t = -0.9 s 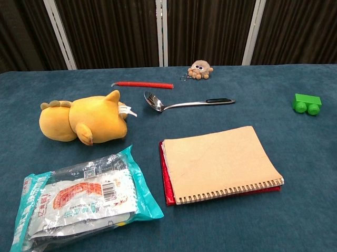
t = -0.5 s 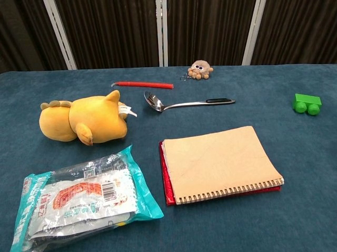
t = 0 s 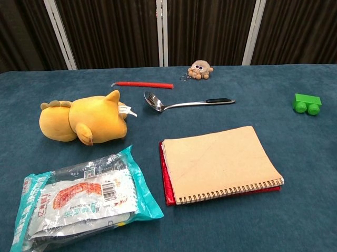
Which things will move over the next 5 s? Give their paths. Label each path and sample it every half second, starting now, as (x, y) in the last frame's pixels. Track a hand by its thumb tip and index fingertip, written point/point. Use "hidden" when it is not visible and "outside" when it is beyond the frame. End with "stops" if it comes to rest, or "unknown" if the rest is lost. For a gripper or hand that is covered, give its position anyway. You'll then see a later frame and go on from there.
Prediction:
yellow plush toy: (86, 119) (86, 119) (86, 119) (86, 119) (88, 119) (91, 118) (90, 118) (83, 120) (76, 114) (79, 114) (88, 117)
five-fingered robot hand: outside outside (41, 100)/(71, 79) (65, 105)/(90, 85) (75, 114)/(99, 95) (89, 113)/(112, 94) (97, 110)/(120, 89) (86, 115)/(108, 94) (66, 113)/(88, 91) (59, 112)/(82, 91) (76, 114)/(98, 93)

